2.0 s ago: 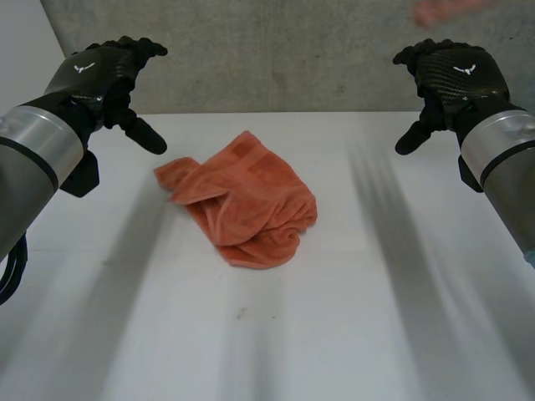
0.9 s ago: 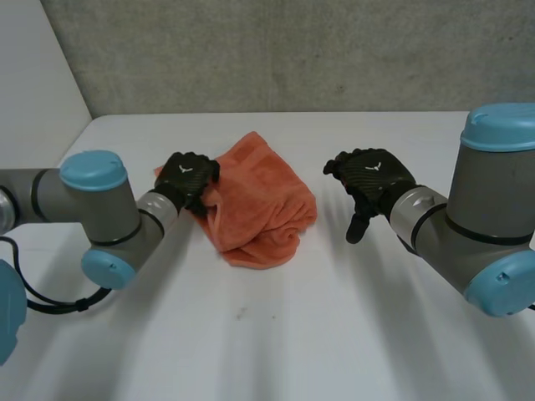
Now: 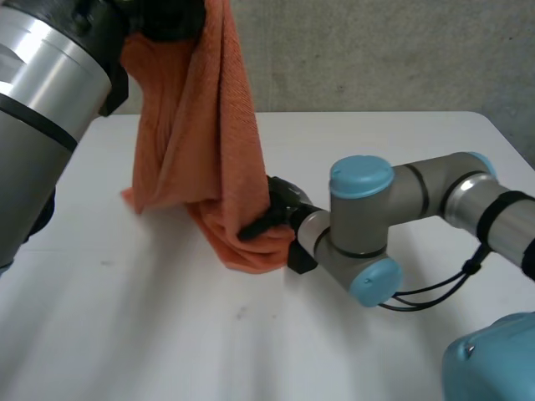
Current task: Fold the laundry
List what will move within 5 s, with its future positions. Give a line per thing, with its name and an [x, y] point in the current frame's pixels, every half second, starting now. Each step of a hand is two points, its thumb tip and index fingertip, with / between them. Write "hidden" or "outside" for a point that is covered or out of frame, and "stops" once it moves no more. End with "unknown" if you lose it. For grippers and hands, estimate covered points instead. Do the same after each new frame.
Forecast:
orange towel: [201, 140] [224, 180] [247, 220] [256, 235] [255, 233] [260, 239] [261, 241] [266, 241] [273, 242] [286, 131] [278, 163]
left robot hand: [182, 36]/[199, 27] [161, 90]/[174, 77] [140, 145]/[148, 127] [135, 171]/[140, 152] [140, 179]/[145, 161] [142, 189]/[146, 171] [143, 193]/[147, 175] [147, 212]/[154, 192] [151, 235]/[162, 214] [138, 105]/[148, 80] [142, 204]/[151, 182]
right robot hand: [241, 236]/[255, 200] [294, 230]/[293, 182] [347, 223]/[332, 164] [363, 246]/[346, 195] [354, 289]/[343, 259] [347, 323]/[331, 284] [346, 343]/[323, 288] [371, 315]/[346, 265] [402, 275]/[376, 237] [437, 87]/[421, 58] [398, 217]/[376, 177]

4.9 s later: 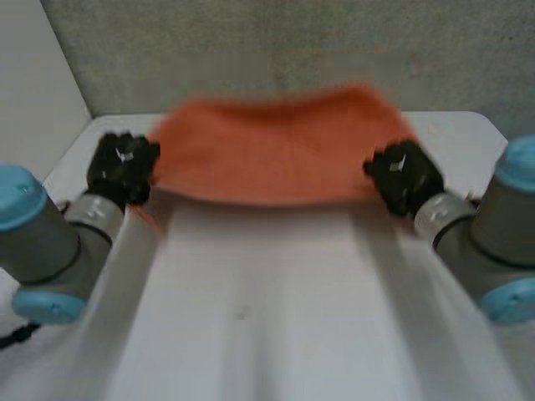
orange towel: [278, 152] [279, 208] [279, 208] [279, 208] [277, 207] [277, 207] [277, 207] [277, 205] [282, 209] [285, 217] [278, 224]
left robot hand: [144, 198]/[153, 177] [134, 226]/[141, 203] [128, 227]/[135, 205] [129, 228]/[136, 206] [129, 230]/[136, 207] [129, 230]/[137, 209] [131, 231]/[138, 210] [132, 232]/[139, 211] [137, 263]/[146, 226] [131, 278]/[141, 236] [99, 246]/[109, 220]
right robot hand: [395, 209]/[369, 172] [413, 248]/[405, 198] [446, 272]/[431, 233] [438, 256]/[429, 224] [434, 253]/[420, 222] [430, 251]/[415, 218] [425, 248]/[413, 221] [427, 235]/[422, 219] [467, 229]/[462, 216] [484, 237]/[479, 216] [462, 275]/[434, 216]

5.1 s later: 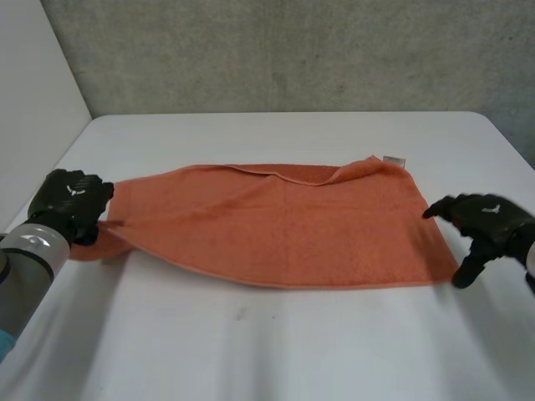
orange towel: [277, 226] [277, 226] [275, 224] [272, 220] [275, 214] [279, 188] [279, 82] [275, 191] [288, 243] [284, 216] [284, 207]
left robot hand: [93, 240]/[102, 216] [95, 240]/[103, 217] [95, 240]/[104, 217] [97, 243]/[106, 220] [73, 240]/[83, 214] [90, 168]/[103, 146] outside [123, 231]/[131, 210] [95, 273]/[109, 250] [145, 190]/[155, 169] [142, 184]/[151, 163]
right robot hand: [458, 283]/[425, 216] [436, 288]/[417, 253] [436, 278]/[424, 248] [433, 259]/[425, 241] [502, 233]/[496, 218] [496, 157]/[485, 142] outside [436, 234]/[426, 219] [508, 277]/[494, 264] [426, 182]/[415, 164] [431, 178]/[421, 158]

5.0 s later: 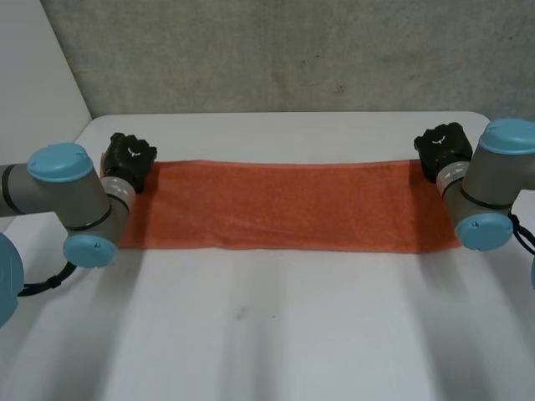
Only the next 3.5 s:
orange towel: [284, 207] [289, 216] [289, 216] [308, 218] [314, 222] [311, 228] [301, 231] [280, 231]
left robot hand: [142, 184]/[151, 163] [145, 185]/[164, 130] [155, 236]/[171, 160] [156, 242]/[173, 168] [157, 244]/[174, 170] [157, 245]/[175, 170] [169, 238]/[189, 161] [182, 228]/[203, 150]
right robot hand: [431, 178]/[421, 158] [446, 161]/[440, 105] [460, 256]/[444, 216] [493, 235]/[486, 211] [435, 232]/[423, 207] [317, 239]/[290, 204] [307, 250]/[274, 196] [258, 274]/[231, 242]

